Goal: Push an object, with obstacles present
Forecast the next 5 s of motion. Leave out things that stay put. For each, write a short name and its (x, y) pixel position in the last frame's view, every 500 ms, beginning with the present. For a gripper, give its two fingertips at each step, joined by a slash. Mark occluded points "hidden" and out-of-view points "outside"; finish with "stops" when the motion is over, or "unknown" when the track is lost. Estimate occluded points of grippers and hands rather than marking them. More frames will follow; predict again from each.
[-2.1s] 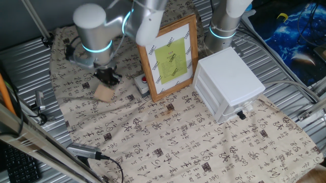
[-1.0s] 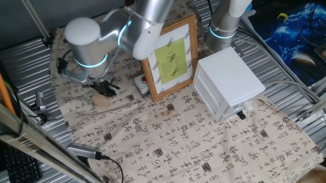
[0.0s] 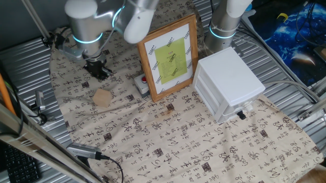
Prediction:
black two-finger gripper: (104, 79)/(108, 76) (104, 81)/(108, 78) (103, 81)/(107, 78) (103, 81)/(107, 78) (103, 81)/(107, 78) (103, 81)/(107, 78) (103, 81)/(107, 78) (100, 82)/(104, 79) (91, 87)/(95, 84) (96, 92)/(99, 89) (99, 94)/(102, 90)

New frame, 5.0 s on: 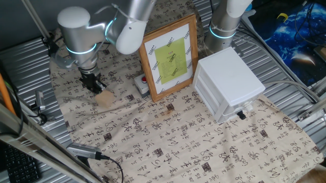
wooden cube: (104, 98) (110, 99) (115, 99) (119, 100) (119, 100) (119, 100) (119, 100) (119, 100) (119, 100) (119, 100) (122, 105)
black two-finger gripper: (99, 94)/(102, 90) (103, 100)/(107, 97) (108, 106)/(111, 103) (109, 109)/(113, 106) (101, 98)/(105, 95) (103, 92)/(107, 89) (110, 89)/(114, 85) (113, 88)/(117, 84) (115, 88)/(119, 85) (117, 91)/(121, 88) (118, 98)/(122, 95)

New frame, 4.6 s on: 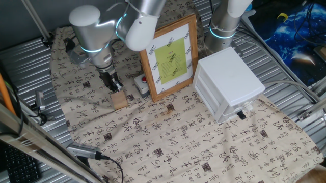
wooden cube: (119, 100) (123, 106) (126, 112) (127, 114) (127, 113) (127, 113) (127, 113) (127, 114) (129, 116) (131, 118) (134, 121)
black two-finger gripper: (117, 92)/(121, 89) (118, 99)/(122, 96) (119, 106)/(123, 103) (118, 109)/(122, 106) (116, 108)/(120, 105) (115, 106)/(119, 103) (116, 105)/(120, 102) (119, 106)/(123, 103) (122, 112)/(126, 109) (125, 118)/(129, 115) (127, 119)/(131, 116)

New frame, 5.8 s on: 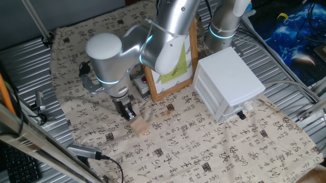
wooden cube: (140, 127) (140, 127) (140, 127) (140, 127) (140, 127) (140, 127) (145, 124) stops
black two-finger gripper: (130, 120)/(134, 117) (129, 125)/(133, 121) (123, 135)/(128, 133) (119, 144)/(124, 141) (123, 145)/(128, 142) (127, 143)/(131, 140) (137, 135)/(142, 133) (140, 132)/(144, 129) stops

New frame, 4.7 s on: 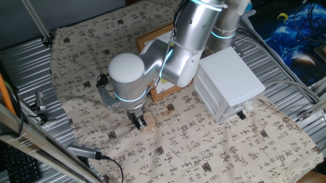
wooden cube: (147, 122) (147, 122) (147, 122) (147, 122) (148, 122) (150, 122) (151, 122) (152, 121) (153, 119) (160, 113) (160, 114)
black two-finger gripper: (141, 130)/(145, 127) (141, 130)/(145, 127) (141, 130)/(145, 127) (141, 130)/(146, 127) (143, 131)/(148, 128) (149, 137)/(154, 134) (149, 136)/(153, 133) (148, 135)/(153, 132) (150, 131)/(154, 128) (156, 121)/(160, 118) (156, 121)/(160, 118)

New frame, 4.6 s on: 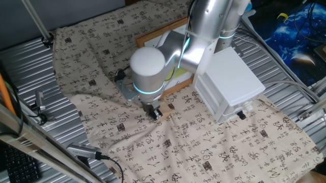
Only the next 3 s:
black two-finger gripper: (157, 119)/(161, 116) (156, 122)/(160, 119) (149, 120)/(153, 117) (140, 113)/(144, 110) (138, 111)/(142, 108) stops

